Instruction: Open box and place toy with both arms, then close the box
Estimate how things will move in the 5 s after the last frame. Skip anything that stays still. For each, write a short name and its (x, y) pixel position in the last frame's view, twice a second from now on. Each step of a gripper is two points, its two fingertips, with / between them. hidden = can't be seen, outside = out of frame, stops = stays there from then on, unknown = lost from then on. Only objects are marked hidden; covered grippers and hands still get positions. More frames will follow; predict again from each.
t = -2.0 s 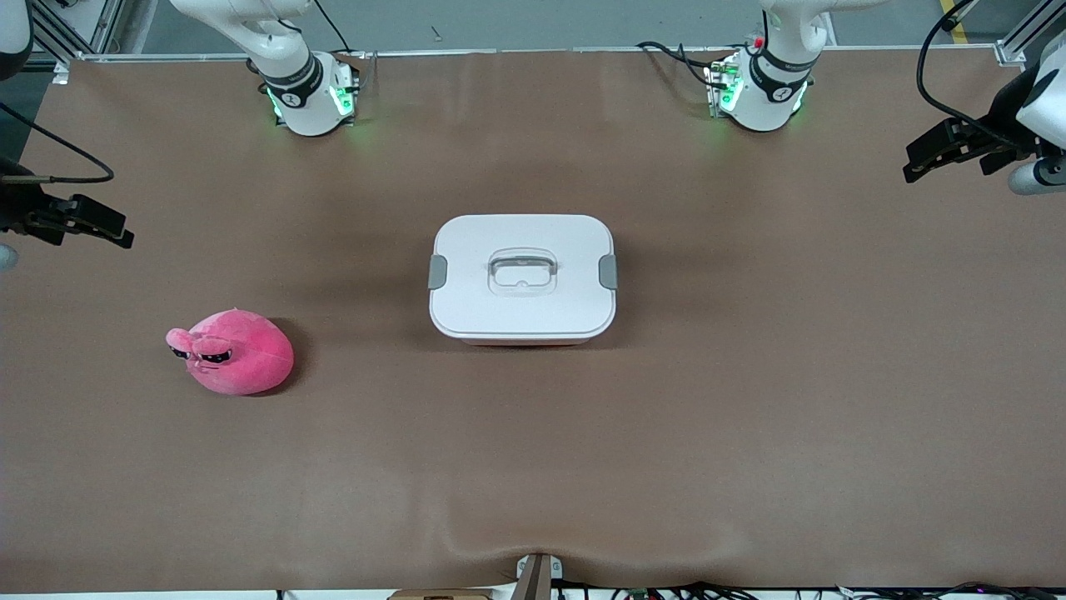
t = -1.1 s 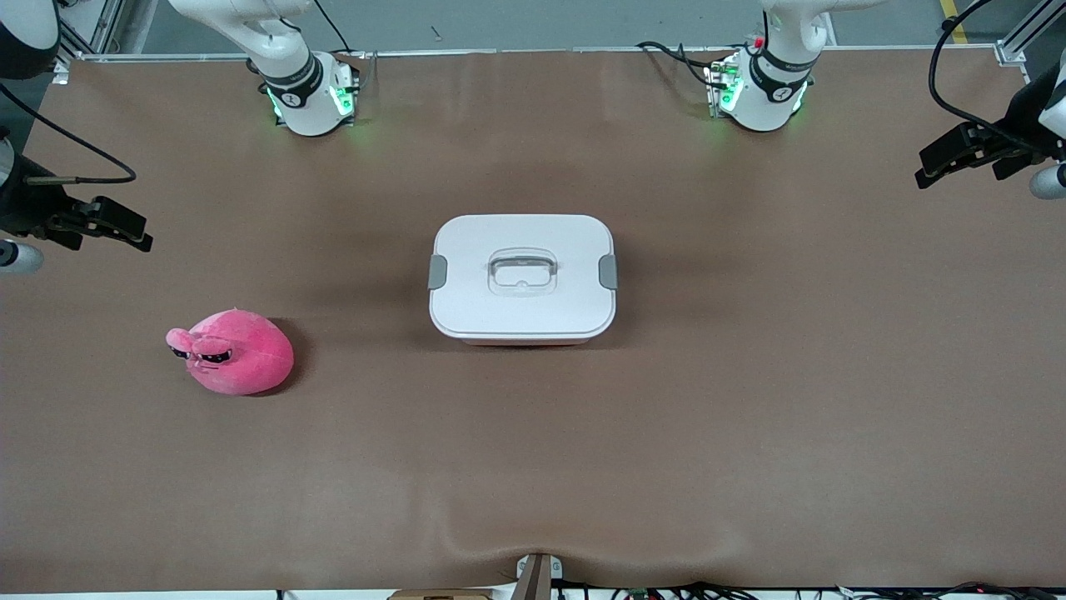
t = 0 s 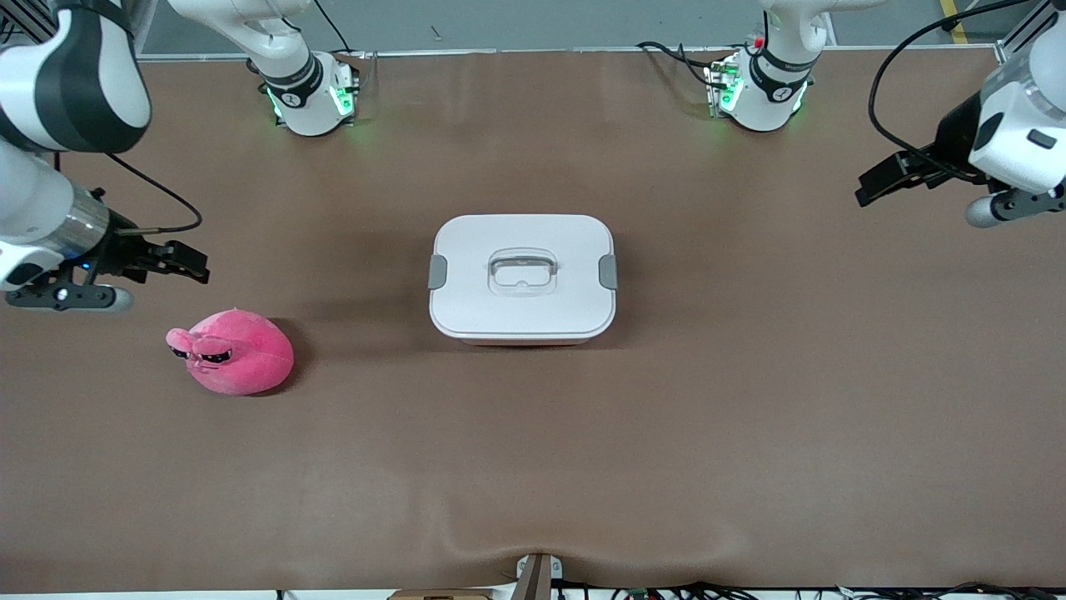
robot's left gripper: (860, 201)/(922, 184) (806, 216)/(861, 191) (749, 226)/(794, 190) (687, 227)/(720, 185) (635, 224)/(656, 178) (589, 229)/(600, 183) (551, 236)/(553, 193) (528, 245)/(530, 208) (522, 252)/(524, 221) (519, 257)/(522, 230) (522, 269)/(524, 243)
robot's right gripper: (147, 278)/(205, 278) (161, 305)/(216, 305) (162, 329)/(214, 329) (177, 339)/(220, 339) (193, 341)/(220, 340) (198, 343)/(215, 343) (202, 346)/(204, 345) (195, 343)/(197, 343) (178, 334)/(180, 334) (166, 328)/(168, 327) (164, 329)/(167, 328)

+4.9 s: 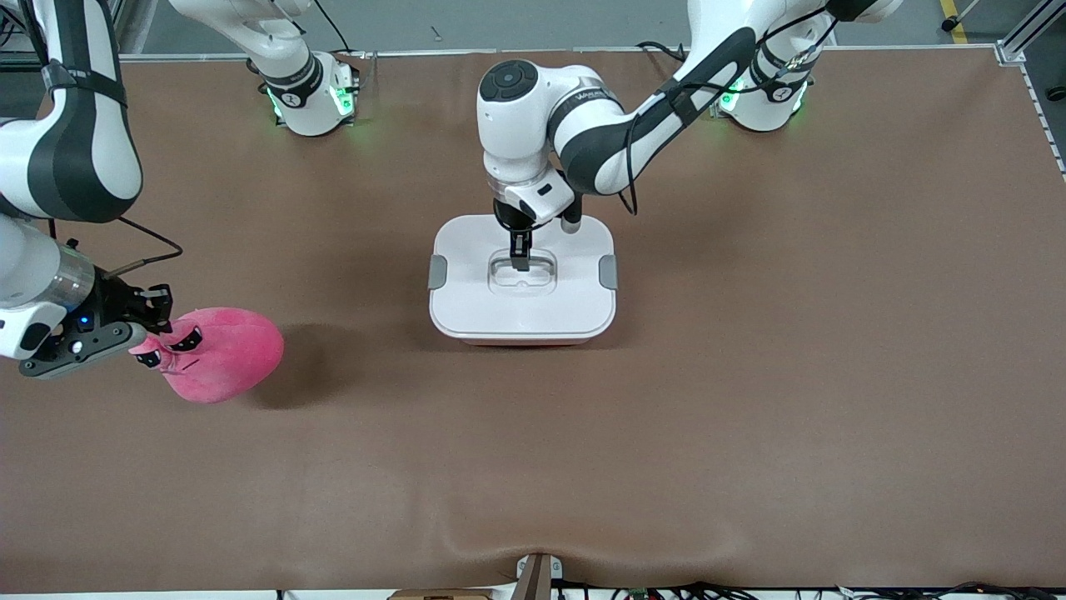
pink plush toy: (217, 353) (232, 340) (264, 342) (299, 336) (320, 326) (332, 314) (344, 303) (395, 278) (445, 264) (455, 268) (461, 268)
white box lid with grey handle: (523, 277) (523, 277) (523, 277) (523, 277) (540, 278) (567, 279) (595, 281) (663, 290) (739, 300) (775, 298) (799, 296)
robot's left gripper: (522, 268)/(524, 242) (519, 271)/(521, 247) (519, 269)/(520, 253) (519, 264)/(519, 261) (519, 266)/(519, 263) (523, 261)/(523, 258) (573, 264)/(573, 261) (672, 283)/(673, 279) (753, 293)/(754, 290) (791, 292)/(793, 288) (815, 290)/(817, 287)
robot's right gripper: (164, 329)/(166, 328) (182, 317)/(184, 316) (225, 314)/(227, 312) (262, 307)/(264, 305) (319, 292)/(321, 290) (320, 282)/(322, 280) (308, 263)/(309, 261) (381, 234)/(381, 232) (431, 221)/(430, 219) (444, 229)/(443, 228) (448, 230)/(447, 228)

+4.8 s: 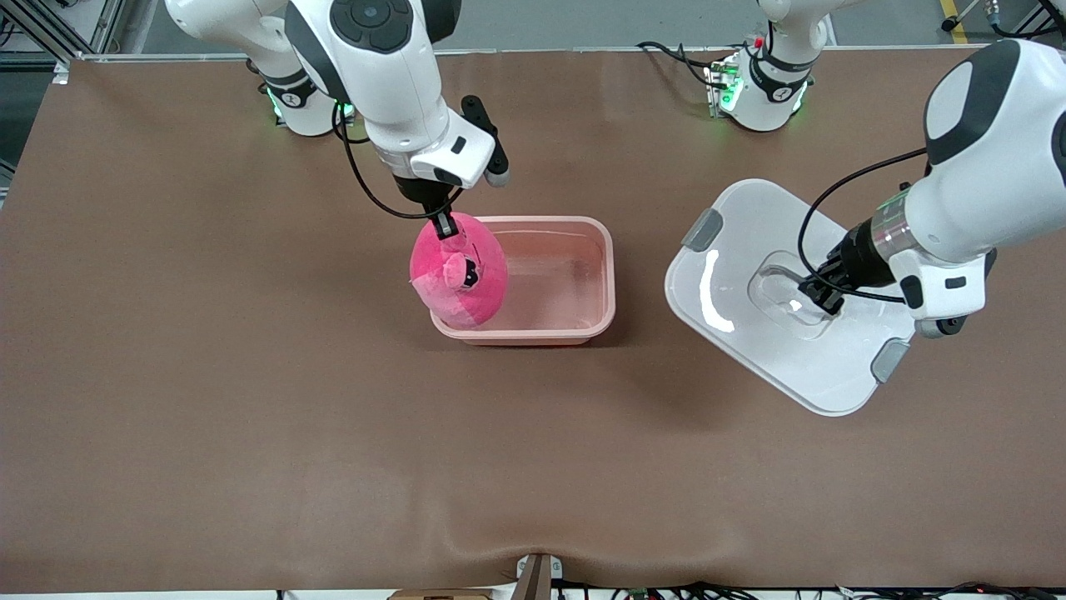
pink plush toy: (458, 270) (465, 265) (506, 283) (538, 288) (541, 288) (541, 288) (541, 288) hidden hidden hidden hidden
white box lid with grey handle: (791, 297) (811, 295) (823, 289) (821, 287) (762, 272) (690, 260) (615, 258) (556, 267) (537, 268) (523, 271) (523, 277)
robot's left gripper: (804, 291)/(806, 287) (824, 290)/(826, 286) (839, 285)/(841, 282) (836, 283)/(838, 280) (796, 272)/(798, 268) (703, 255)/(704, 252) (621, 252)/(622, 249) (557, 257)/(557, 254) (523, 254)/(523, 251) (520, 257)/(520, 254) (520, 266)/(520, 263)
robot's right gripper: (446, 230)/(445, 229) (453, 226)/(453, 224) (459, 233)/(451, 216) (458, 249)/(438, 203) (379, 282)/(371, 229) (232, 315)/(250, 257) (115, 317)/(158, 268) (93, 289)/(155, 261) (73, 266)/(136, 258) (45, 250)/(109, 249) (44, 251)/(108, 250)

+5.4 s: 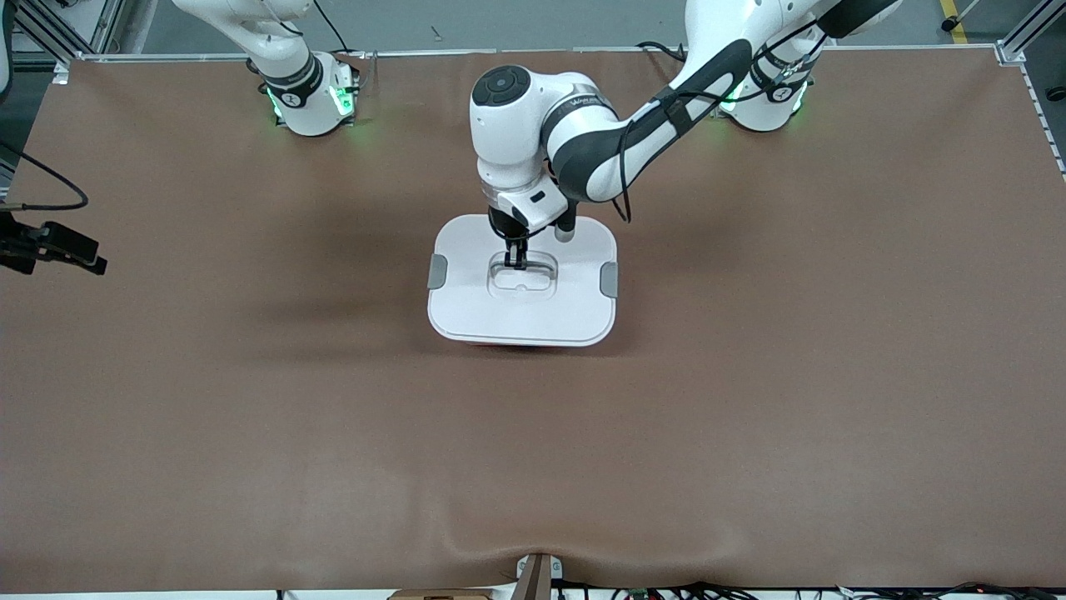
robot's left gripper: (519, 267)/(519, 264) (520, 269)/(521, 266) (521, 268)/(521, 265) (519, 265)/(519, 262) (519, 264)/(520, 261) (519, 263)/(520, 260) (522, 277)/(525, 250) (525, 282)/(529, 240) (593, 296)/(600, 246) (709, 311)/(734, 260) (795, 295)/(839, 255)
robot's right gripper: (35, 266)/(101, 267) (38, 281)/(104, 281) (26, 280)/(94, 280) outside/(71, 279) outside/(72, 279) (11, 269)/(79, 274) (15, 261)/(82, 268) stops

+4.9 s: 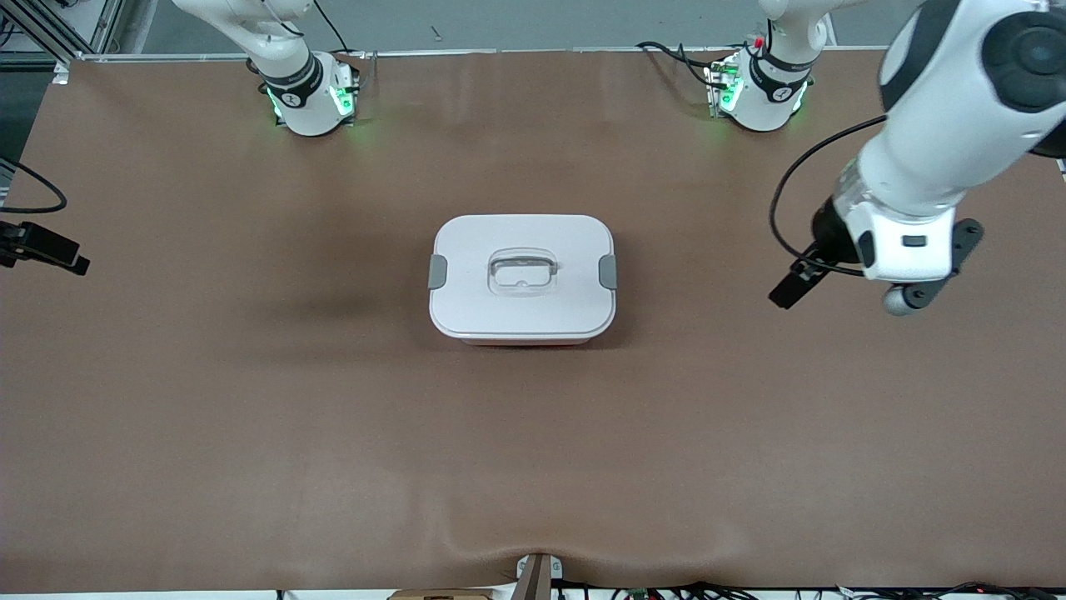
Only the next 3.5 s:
robot's left gripper: (775, 301)/(814, 258) (850, 269)/(910, 244) (893, 220)/(962, 206) (882, 176)/(954, 165) (889, 164)/(963, 158) (909, 167)/(982, 160) stops

